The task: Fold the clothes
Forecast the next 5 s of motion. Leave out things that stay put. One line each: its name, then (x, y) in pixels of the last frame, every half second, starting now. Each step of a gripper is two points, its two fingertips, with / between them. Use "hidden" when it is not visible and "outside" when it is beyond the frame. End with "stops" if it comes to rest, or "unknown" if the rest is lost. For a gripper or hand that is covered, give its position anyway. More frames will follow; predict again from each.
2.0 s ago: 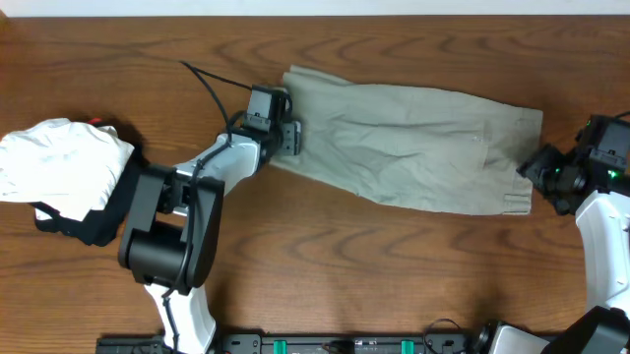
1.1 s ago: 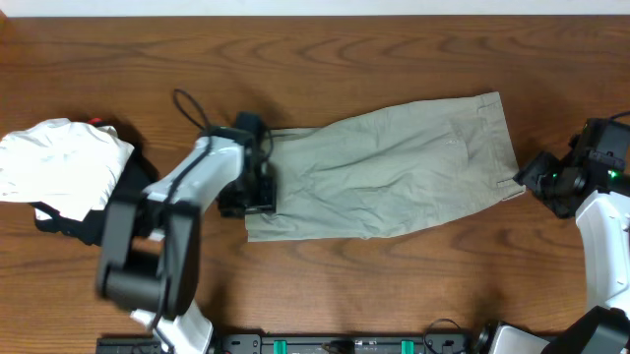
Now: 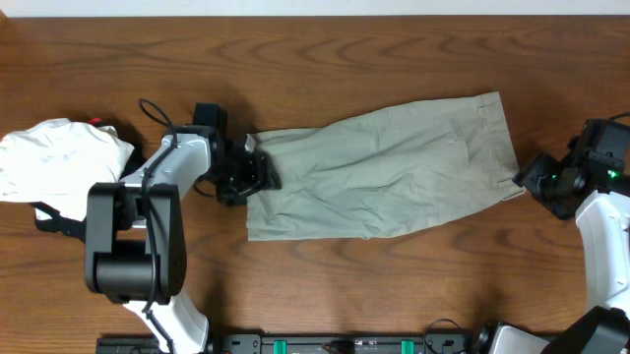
grey-green shorts: (389, 172) (371, 168) (336, 162) (302, 157) (301, 159) (318, 164) (328, 169) (334, 168) (339, 167) stops
robot's left gripper: (259, 199)/(280, 189) (261, 205)/(262, 205) (178, 190)/(179, 189) (188, 124)/(188, 124) (232, 108)/(233, 107) (287, 129)/(288, 129) (320, 151)/(321, 150) (349, 144)/(350, 144) (364, 149)/(379, 140) (396, 134)/(413, 133) (293, 161)/(316, 160)
robot's right gripper: (521, 174)/(547, 195) (521, 174)/(547, 195) (521, 175)/(547, 196) (521, 175)/(547, 196) (521, 176)/(546, 196) (521, 176)/(546, 196) (520, 176)/(545, 196) (519, 175)/(545, 196) (519, 175)/(544, 196) (515, 173)/(539, 193) (425, 170)/(447, 173)

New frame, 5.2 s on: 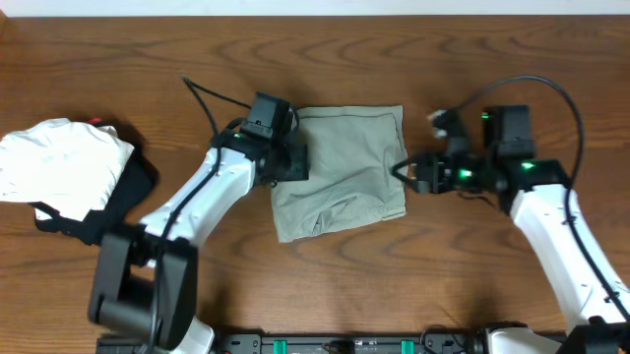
grey-green shorts: (340, 171) (340, 171) (336, 174) (333, 183) (331, 185) (331, 185) (331, 185) (331, 185) (333, 180) (350, 163) (353, 165)
robot's left gripper: (286, 168)/(309, 167) (281, 186)/(304, 186) (279, 192)/(302, 192) (274, 216)/(298, 215) (266, 178)/(296, 179) (253, 138)/(285, 140) (261, 177)/(290, 179) (258, 188)/(287, 190) (259, 226)/(289, 224) (274, 220)/(299, 218) (254, 141)/(294, 146)
robot's right gripper: (391, 169)/(410, 166) (343, 163)/(360, 164) (353, 205)/(373, 213) (394, 197)/(416, 205) (415, 147)/(440, 151) (346, 163)/(359, 163) (303, 214)/(315, 214) (322, 248)/(337, 251) (353, 217)/(369, 222) (399, 183)/(422, 187) (432, 161)/(461, 163)

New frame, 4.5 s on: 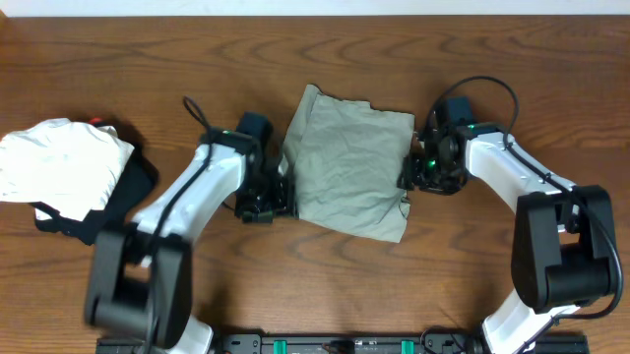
grey-green shorts: (350, 163) (353, 165) (356, 166) (358, 167) (315, 164) (227, 154) (178, 134) (148, 127) (168, 130) (199, 133) (238, 149)
robot's left gripper: (274, 220)/(299, 218) (254, 141)/(294, 146) (281, 154)/(313, 163) (307, 172)/(323, 176) (299, 191)/(300, 191) (185, 149)/(186, 149) (118, 123)/(120, 123) (72, 116)/(74, 115) (95, 111)/(97, 111) (158, 120)/(159, 119) (223, 115)/(224, 114)
robot's right gripper: (399, 183)/(422, 187) (432, 161)/(461, 163) (438, 168)/(469, 170) (438, 168)/(469, 170) (438, 170)/(469, 172) (439, 175)/(470, 178) stops

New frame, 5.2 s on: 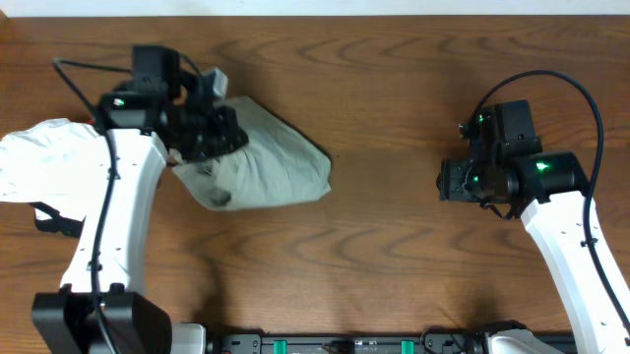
grey-green shorts: (256, 159) (273, 180) (273, 181) (272, 185) (270, 190) (268, 189) (273, 181) (275, 172) stops
robot's left gripper: (246, 141)/(247, 141) (254, 201)/(255, 201) (238, 202)/(245, 201) (234, 222)/(247, 219) (221, 233)/(235, 229) (204, 239)/(246, 224) (203, 206)/(245, 191) (204, 176)/(243, 163) (215, 161)/(256, 155) (215, 155)/(252, 150) (248, 152)/(249, 151)
robot's right gripper: (440, 181)/(471, 183) (440, 182)/(471, 184) (424, 182)/(453, 180) (348, 174)/(368, 161) (293, 179)/(308, 166) (286, 196)/(301, 189) (297, 192)/(313, 191) stops

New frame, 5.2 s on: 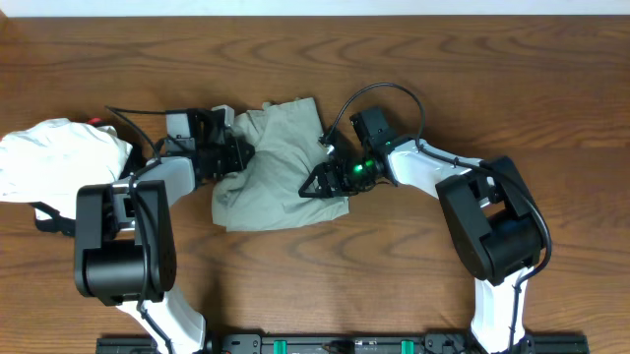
grey-green shorts: (277, 168) (285, 184) (199, 149) (133, 130) (96, 136) (75, 144) (78, 155) (79, 157) stops
robot's left gripper: (252, 153)/(254, 153) (249, 170)/(250, 169) (171, 108)/(174, 107) (77, 100)/(80, 99) (14, 109)/(17, 108) outside/(3, 136) outside outside (15, 111)/(26, 86) (30, 168)/(36, 137) (32, 161)/(36, 131)
robot's right gripper: (302, 193)/(318, 192) (314, 194)/(331, 196) (390, 159)/(416, 161) (405, 168)/(434, 168) (405, 170)/(434, 170) (406, 172)/(435, 172) (406, 173)/(435, 173) (407, 173)/(437, 174) stops

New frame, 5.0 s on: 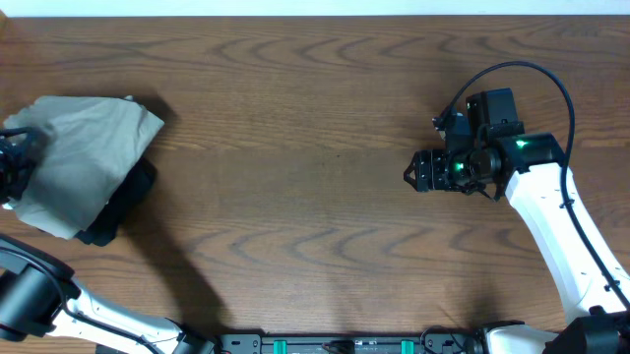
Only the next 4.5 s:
robot's left gripper: (32, 161)/(36, 131) (65, 95)/(94, 75) (196, 92)/(243, 94) (202, 141)/(253, 148) (182, 198)/(238, 206) (179, 221)/(235, 229) stops
robot's right gripper: (406, 175)/(439, 176) (400, 167)/(443, 168) (414, 156)/(461, 157) (430, 175)/(479, 181) (460, 211)/(511, 227) (462, 230)/(514, 248) (466, 233)/(517, 251) (476, 222)/(521, 237) (456, 197)/(506, 197) (454, 198)/(505, 197)

